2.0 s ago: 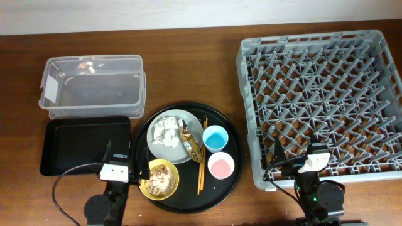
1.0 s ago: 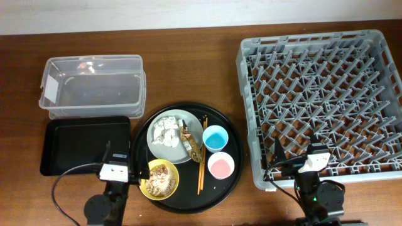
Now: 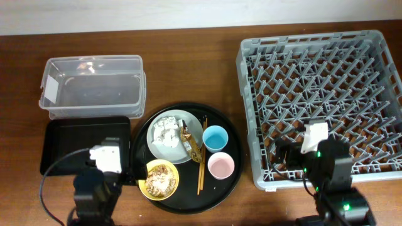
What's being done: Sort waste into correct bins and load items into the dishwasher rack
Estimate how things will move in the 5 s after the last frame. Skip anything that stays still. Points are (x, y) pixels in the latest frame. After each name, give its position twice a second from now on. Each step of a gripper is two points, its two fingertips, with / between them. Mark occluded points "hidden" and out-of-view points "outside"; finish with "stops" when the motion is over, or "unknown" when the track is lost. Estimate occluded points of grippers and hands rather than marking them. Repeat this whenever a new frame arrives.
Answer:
gold foil wrapper: (190, 142) (190, 142) (176, 127) (163, 113) (129, 95) (109, 99) (107, 98) (107, 98) (107, 96) stops
crumpled white tissue: (168, 138) (168, 138) (168, 138) (168, 138) (168, 138) (168, 138) (163, 135) (130, 112) (117, 103) (116, 103) hidden
crumpled white tissue: (165, 126) (165, 126) (165, 126) (165, 126) (165, 126) (165, 126) hidden (165, 126) (166, 126) (166, 126) (136, 84)
robot's left gripper: (109, 147)/(143, 148) (132, 123)/(159, 124) (177, 135)/(194, 133) (184, 133)/(184, 133) (105, 77)/(105, 77) (109, 95)/(121, 89) (172, 137)/(172, 137) (121, 79)/(121, 79) (150, 112)/(169, 113) (158, 131)/(167, 132) (119, 88)/(123, 87)

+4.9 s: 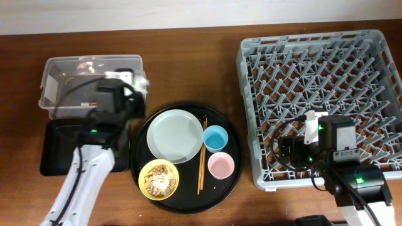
crumpled white tissue: (138, 83) (128, 88) (124, 89) stops
yellow bowl: (158, 180) (158, 180) (158, 180) (157, 178) (141, 156) (118, 130) (108, 131) (103, 122) (101, 119) (126, 121) (164, 123)
food scraps: (160, 180) (160, 180) (160, 180) (158, 179) (142, 158) (116, 135) (104, 142) (103, 146) stops
robot's left gripper: (137, 97)/(140, 97) (131, 105)/(145, 104) (177, 172)/(190, 175) (173, 179)/(178, 180) (171, 167)/(171, 167) (127, 125)/(127, 125) (112, 124)/(112, 124) (94, 112)/(94, 112) (94, 111)/(94, 111) (111, 116)/(111, 116) (178, 127)/(178, 127)

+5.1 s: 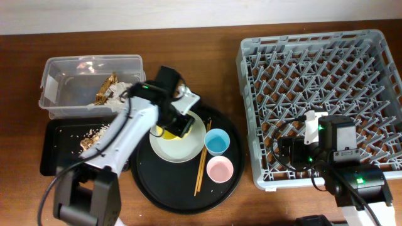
blue cup: (217, 142) (217, 142) (217, 142) (220, 113) (230, 96) (256, 110) (275, 118) (294, 126) (306, 131) stops
pink cup: (220, 169) (220, 169) (220, 169) (220, 169) (220, 169) (220, 169) (220, 169) (220, 169) (220, 169) (218, 164) (210, 126)
robot's left gripper: (187, 130)/(187, 130) (182, 130)/(195, 135) (206, 136)/(214, 140) (190, 97)/(190, 97) (222, 96)/(222, 96) (236, 105)/(236, 105) (187, 108)/(197, 107) (149, 110)/(160, 108) (150, 112)/(164, 111) (207, 161)/(218, 166) (180, 103)/(180, 103)
robot's right gripper: (279, 142)/(312, 140) (279, 142)/(312, 140) (279, 142)/(312, 140) (281, 123)/(312, 124) (249, 122)/(251, 109) (250, 119)/(250, 108) (257, 111)/(266, 109) (313, 124)/(331, 128) (296, 125)/(329, 132) (300, 120)/(333, 127) (285, 111)/(313, 116)

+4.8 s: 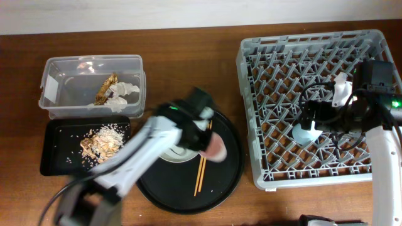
pink cup: (213, 147) (207, 94) (209, 99) (226, 111) (303, 118) (297, 122) (290, 126) stops
robot's left gripper: (205, 149)/(205, 149) (198, 95)/(198, 95) (206, 102)/(206, 102) (181, 116)/(192, 113) (155, 118)/(169, 117) (154, 119)/(169, 117) (154, 119)/(169, 117) (154, 121)/(169, 119) (152, 122)/(169, 121) (123, 136)/(146, 131) (116, 138)/(140, 132)
robot's right gripper: (300, 119)/(333, 127) (227, 110)/(235, 103) (215, 109)/(213, 98) (230, 116)/(240, 111) (298, 117)/(316, 119) (291, 117)/(309, 119) (281, 118)/(310, 122) (293, 128)/(295, 128) (282, 112)/(294, 114) (225, 133)/(240, 129) (205, 151)/(220, 150)

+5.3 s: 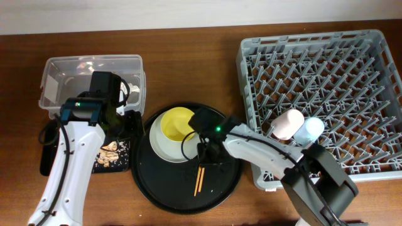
yellow bowl: (179, 124) (179, 124) (180, 125) (182, 126) (183, 127) (183, 127) (183, 127) (183, 127) (183, 127) (185, 130) (209, 114)
wooden chopstick: (205, 156) (209, 156) (218, 157) (242, 143) (267, 126) (263, 132) stops
wooden chopstick: (202, 159) (202, 160) (203, 160) (208, 160) (212, 160) (212, 160) (214, 159) (237, 145) (264, 128) (264, 132) (264, 132)
robot's left gripper: (116, 137)/(140, 131) (116, 137)/(140, 131) (116, 137)/(140, 131) (116, 137)/(140, 131) (116, 137)/(140, 131) (115, 137)/(141, 131) (115, 137)/(141, 130) (115, 137)/(141, 130) (115, 137)/(141, 130) (96, 145)/(124, 133) (93, 146)/(121, 133)
robot's right gripper: (203, 162)/(218, 161) (203, 164)/(218, 163) (207, 166)/(219, 166) (235, 159)/(235, 159) (261, 132)/(273, 130) (220, 148)/(236, 144) (211, 164)/(220, 162) (234, 137)/(234, 137) (255, 123)/(269, 121) (198, 131)/(210, 128) (216, 117)/(216, 117)

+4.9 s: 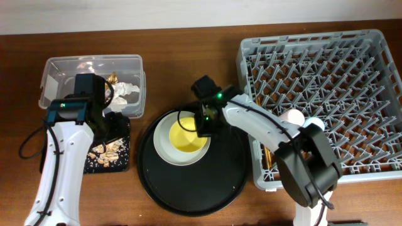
yellow bowl: (188, 134) (295, 35) (316, 53) (320, 54) (304, 66) hidden (297, 73) stops
pale grey plate: (182, 138) (182, 138) (182, 138) (182, 138) (182, 138) (182, 138) (182, 138) (189, 140) (214, 121) (244, 95) (261, 80)
robot's right gripper: (205, 134)/(205, 134) (323, 39)/(323, 39) (322, 56)/(323, 56) (326, 56)/(326, 56) (308, 63)/(314, 62) (264, 79)/(296, 77) (202, 139)/(218, 137) (213, 141)/(214, 141) (303, 77)/(303, 77) (273, 92)/(283, 92) (272, 153)/(272, 153)

